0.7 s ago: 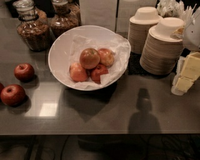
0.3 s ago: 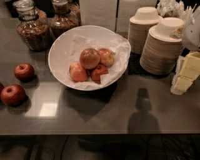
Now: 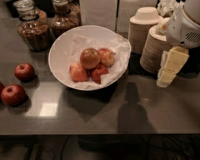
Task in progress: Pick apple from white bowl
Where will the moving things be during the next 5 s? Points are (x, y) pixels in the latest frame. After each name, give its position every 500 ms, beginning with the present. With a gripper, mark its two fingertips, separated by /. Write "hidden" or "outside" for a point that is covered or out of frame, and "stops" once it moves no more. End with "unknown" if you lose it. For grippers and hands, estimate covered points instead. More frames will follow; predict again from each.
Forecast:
robot gripper with yellow fingers: (161, 85)/(157, 31) (157, 84)/(153, 31) (137, 79)/(131, 27) (114, 76)/(107, 25) (102, 79)/(96, 29) (97, 80)/(92, 32) (94, 80)/(89, 33) (92, 77)/(87, 37) (89, 72)/(87, 42) (88, 69)/(86, 46) (88, 66)/(86, 43)

